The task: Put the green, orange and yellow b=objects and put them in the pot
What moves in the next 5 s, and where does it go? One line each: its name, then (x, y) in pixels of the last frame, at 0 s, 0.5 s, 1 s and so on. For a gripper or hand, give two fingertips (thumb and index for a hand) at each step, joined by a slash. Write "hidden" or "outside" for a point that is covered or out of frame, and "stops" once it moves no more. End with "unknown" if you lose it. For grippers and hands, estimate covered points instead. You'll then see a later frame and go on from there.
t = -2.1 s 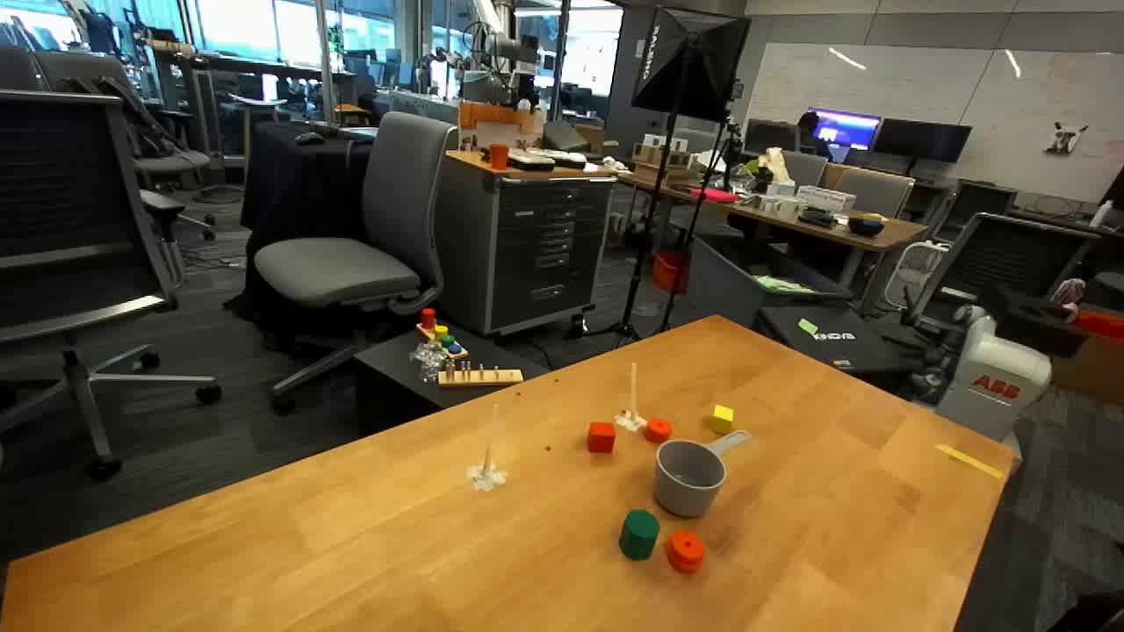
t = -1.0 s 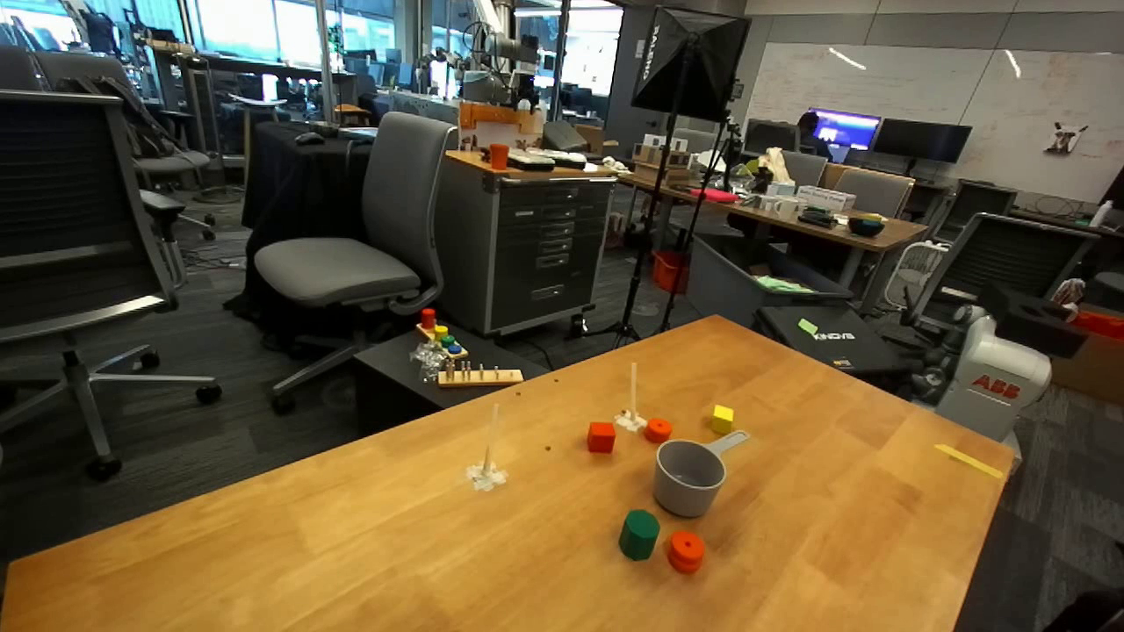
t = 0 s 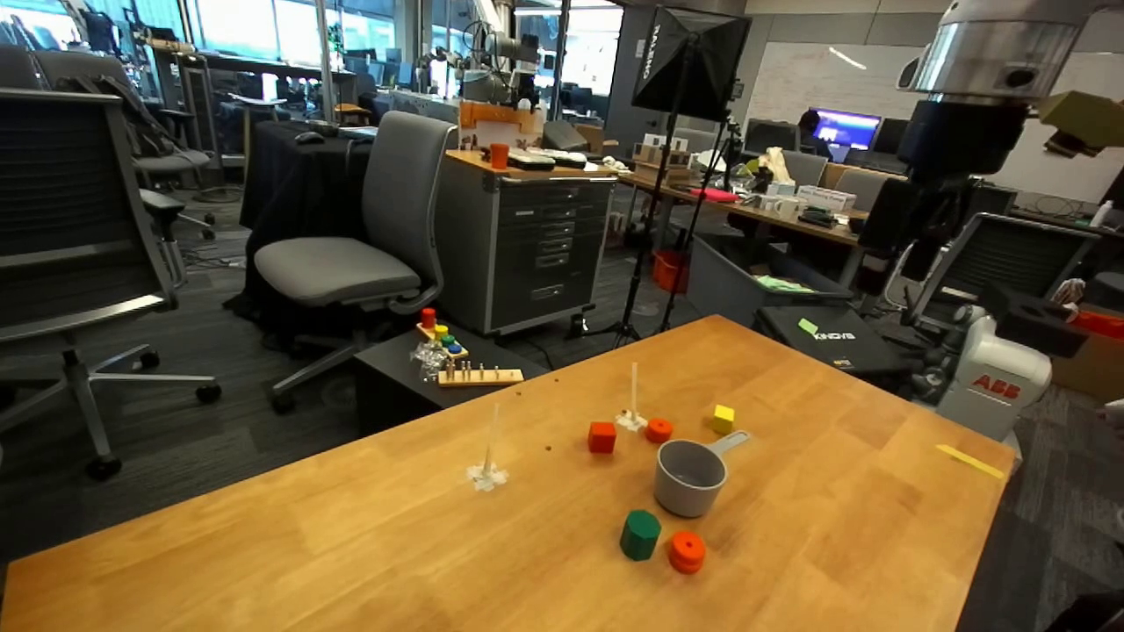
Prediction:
operator's hand: outside outside outside (1092, 464)/(1046, 469) (1107, 486)/(1070, 494) (1118, 505)/(1087, 516) (1107, 511)/(1072, 524) (1086, 525)/(1047, 541) (1078, 544)/(1037, 561) (1075, 557)/(1037, 575) (1078, 561)/(1041, 579)
gripper: (910, 277)/(870, 292) (912, 276)/(872, 290) (839, 323)/(808, 356) (772, 358)/(747, 405) (761, 388)/(756, 446) (746, 406)/(770, 473) (687, 426)/(708, 498) (658, 444)/(674, 514) (646, 464)/(660, 528) (638, 480)/(651, 543) (640, 488)/(652, 550)

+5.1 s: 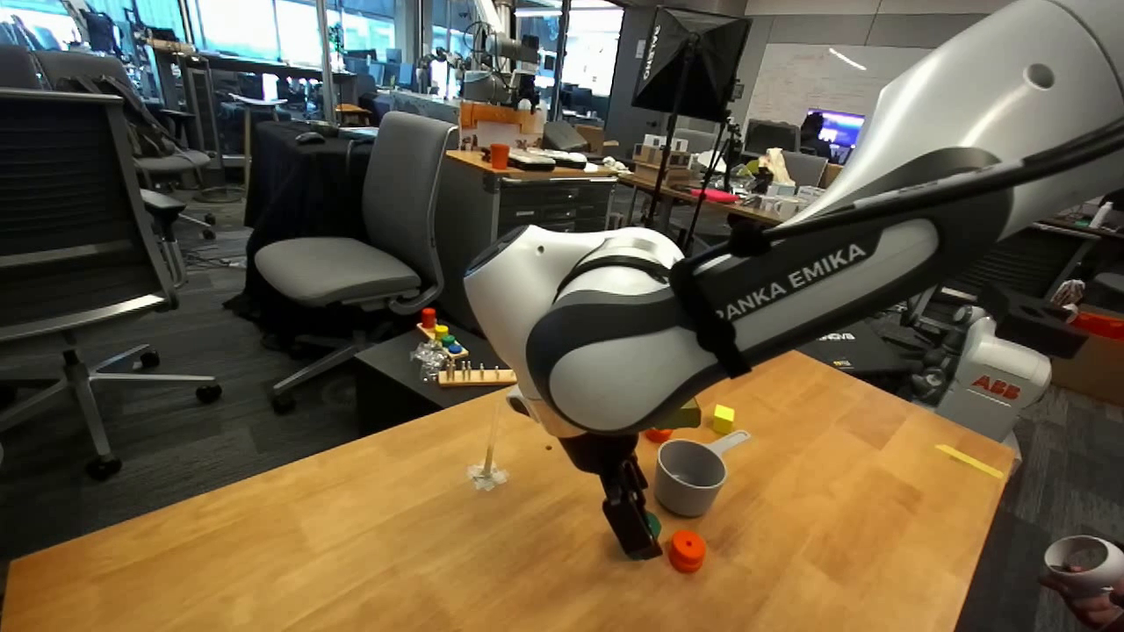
green cylinder block: (639, 534) (639, 524) (637, 488) (631, 413) (640, 372) (673, 391) (688, 431) (680, 481) stops
operator's hand: (1078, 562)/(1041, 579) (1076, 550)/(1037, 566) (1078, 524)/(1037, 539) (1087, 479)/(1044, 492) (1098, 459)/(1057, 472) (1104, 477)/(1068, 490) (1097, 483)/(1060, 495) (1079, 469)/(1038, 480) (1012, 422)/(979, 433) (968, 425)/(942, 435) (951, 453)/(924, 463)
gripper: (641, 488)/(653, 550) (649, 502)/(656, 538) (652, 492)/(657, 520) (649, 394)/(649, 417) (653, 355)/(651, 376) (696, 379)/(692, 400) (715, 406)/(712, 428) (719, 394)/(711, 439) (702, 345)/(689, 387) (677, 262)/(656, 297) (654, 281)/(630, 314)

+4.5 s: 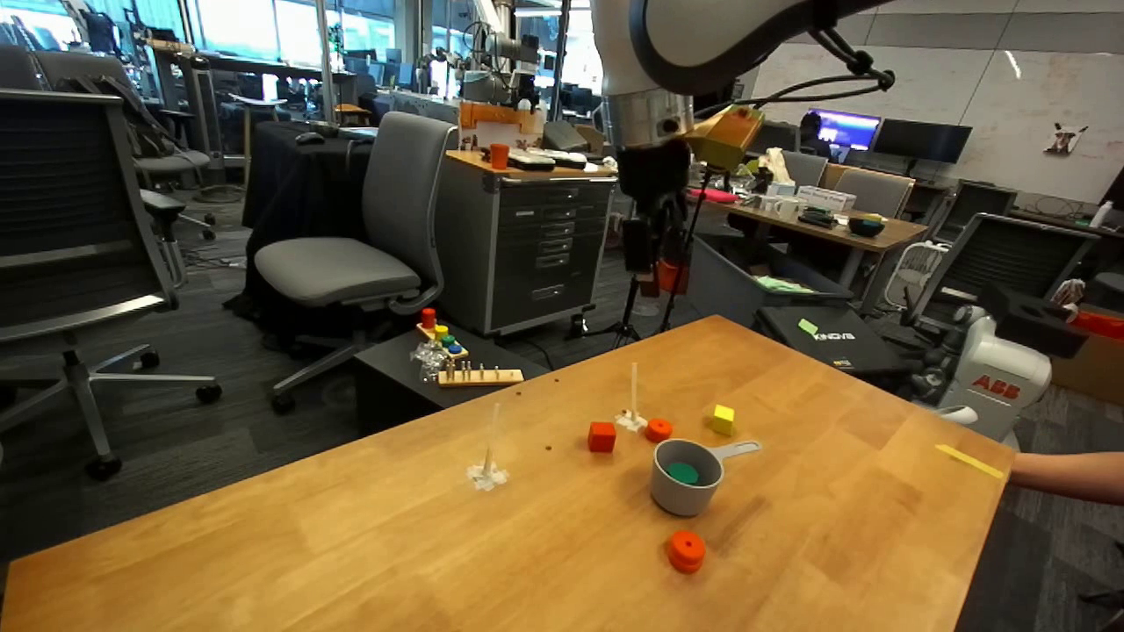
operator's hand: (966, 427)/(940, 437) (950, 455)/(923, 465) (954, 451)/(927, 462) (1015, 464)/(983, 478) (1052, 477)/(1017, 493) (1012, 482)/(986, 499) (993, 474)/(970, 490) (1060, 446)/(1038, 462) (1119, 421)/(1098, 439) (1122, 404)/(1108, 413) (1113, 422)/(1079, 428)
gripper: (675, 260)/(654, 294) (653, 283)/(629, 316) (666, 311)/(660, 344) (681, 322)/(694, 350) (680, 325)/(693, 353) (665, 346)/(682, 374) (662, 346)/(684, 373) (670, 348)/(695, 372) (671, 347)/(696, 371) (667, 349)/(693, 373) (631, 360)/(660, 389)

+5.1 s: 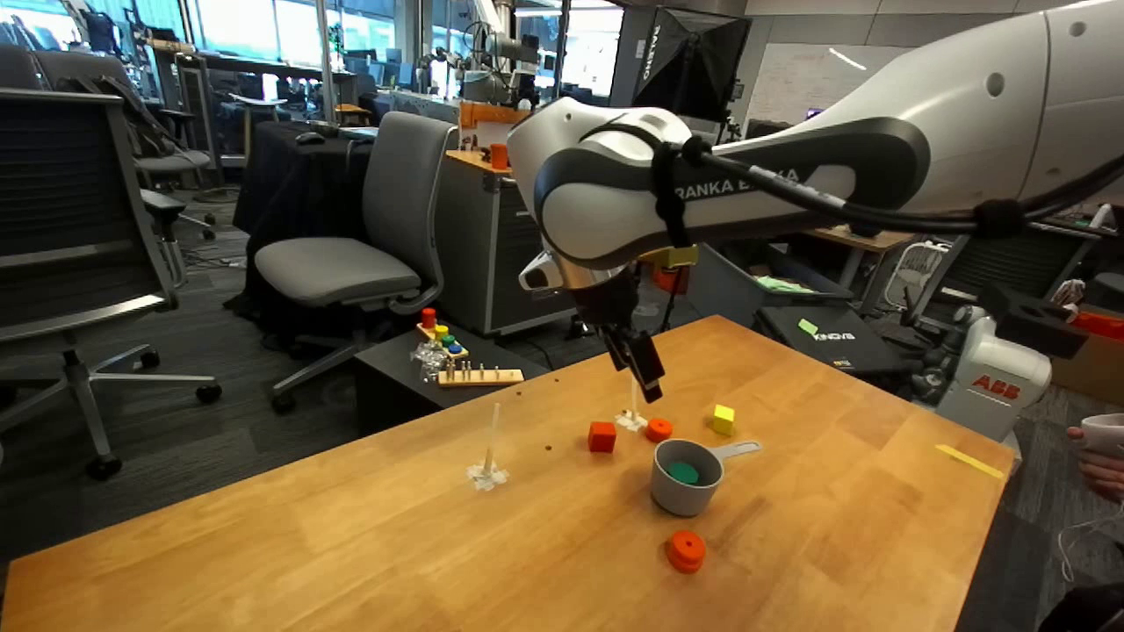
red-orange cube: (601, 437) (601, 437) (601, 437) (601, 437) (601, 437) (601, 437) (601, 437) (602, 435) (596, 429) (587, 412) (593, 408)
operator's hand: (1110, 428)/(1070, 434) (1097, 447)/(1054, 451) (1084, 466)/(1038, 469) (1073, 481)/(1025, 482) (1071, 479)/(1024, 481) (1073, 485)/(1026, 488) (1078, 485)/(1033, 490) (1104, 471)/(1061, 478) (1120, 432)/(1093, 439) outside outside
gripper: (626, 367)/(656, 397) (626, 382)/(655, 413) (620, 397)/(649, 428) (620, 416)/(650, 450) (616, 410)/(645, 445) (605, 409)/(631, 444) (608, 422)/(619, 438) (612, 422)/(620, 435) (607, 417)/(616, 431) (595, 399)/(604, 413) (601, 394)/(609, 408)

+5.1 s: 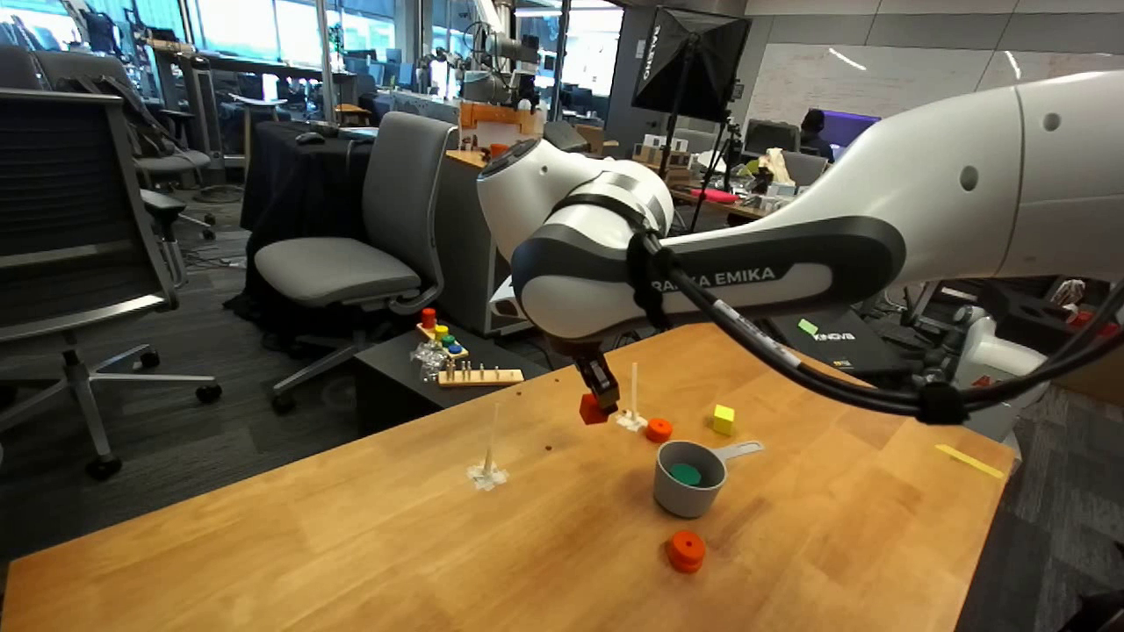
red-orange cube: (594, 407) (585, 397) (574, 390) (603, 399) (634, 404) (667, 416) (699, 428) (667, 426) (658, 430) (651, 428) (650, 415)
gripper: (603, 394)/(612, 408) (605, 391)/(614, 405) (585, 377)/(594, 391) (612, 384)/(622, 398) (641, 389)/(651, 401) (715, 411)/(727, 420) (704, 413)/(716, 422) (673, 409)/(686, 418) (663, 413)/(676, 422) (656, 416)/(669, 426) (651, 397)/(664, 407)

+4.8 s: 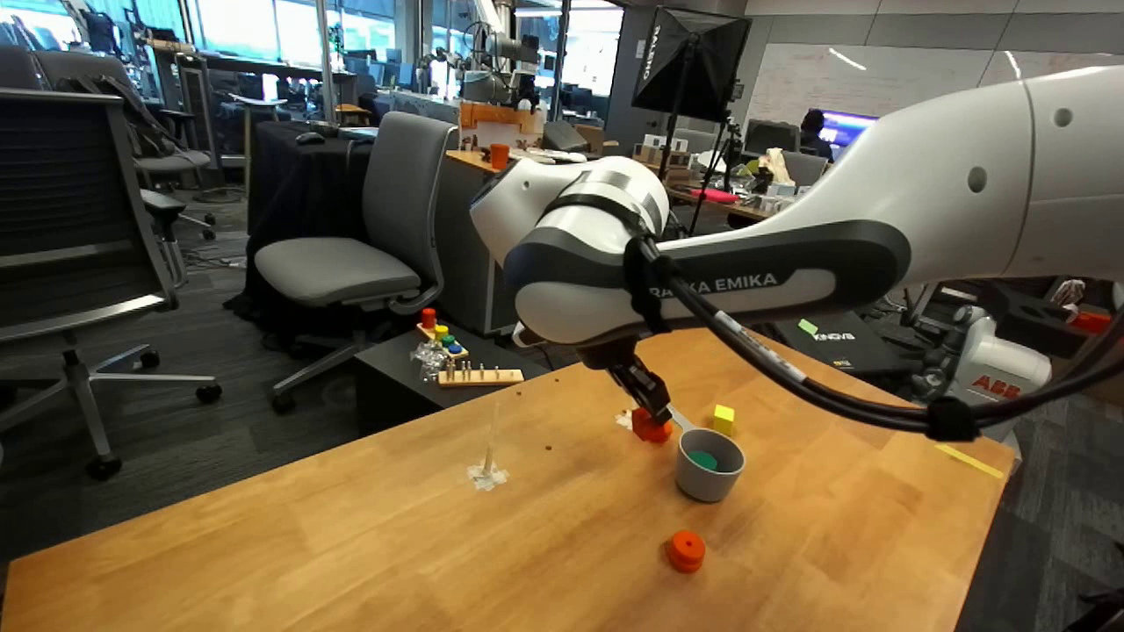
red-orange cube: (648, 423) (652, 403) (674, 393) (701, 405) (707, 424) (703, 441) (704, 441) (704, 441) hidden (704, 441) hidden
operator's hand: outside outside outside outside outside outside (1115, 349)/(1093, 366) (1070, 331)/(1021, 343) outside outside outside
gripper: (653, 407)/(666, 417) (652, 384)/(664, 394) (682, 379)/(694, 389) (712, 388)/(724, 396) (714, 416)/(728, 423) (685, 406)/(721, 426) (669, 396)/(707, 421) (666, 401)/(704, 427) (599, 427)/(650, 461) (547, 444)/(612, 484) (550, 424)/(610, 466)

